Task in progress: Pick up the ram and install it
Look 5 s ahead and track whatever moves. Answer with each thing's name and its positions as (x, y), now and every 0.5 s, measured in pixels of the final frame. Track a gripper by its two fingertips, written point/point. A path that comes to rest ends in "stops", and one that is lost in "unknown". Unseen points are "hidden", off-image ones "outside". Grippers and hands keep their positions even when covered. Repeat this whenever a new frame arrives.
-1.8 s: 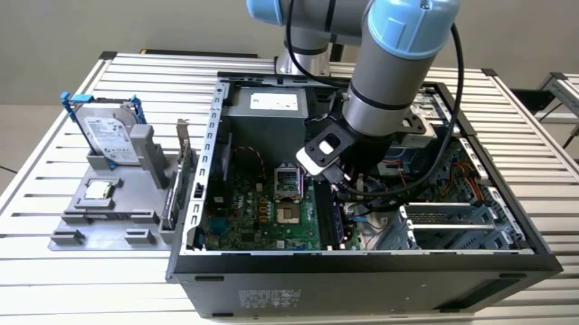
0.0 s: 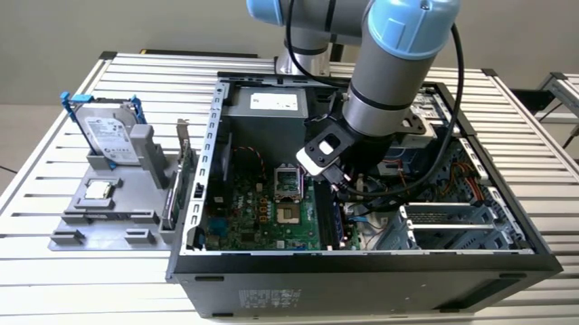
gripper: (338, 200)/(338, 200) (339, 198)/(339, 198) (340, 196)/(340, 196) (340, 194)/(340, 194) (341, 192)/(341, 192) (342, 189)/(342, 189) (343, 187)/(343, 187) (344, 184)/(344, 184) (345, 182)/(345, 182) (346, 180)/(346, 180) (347, 177)/(347, 177)

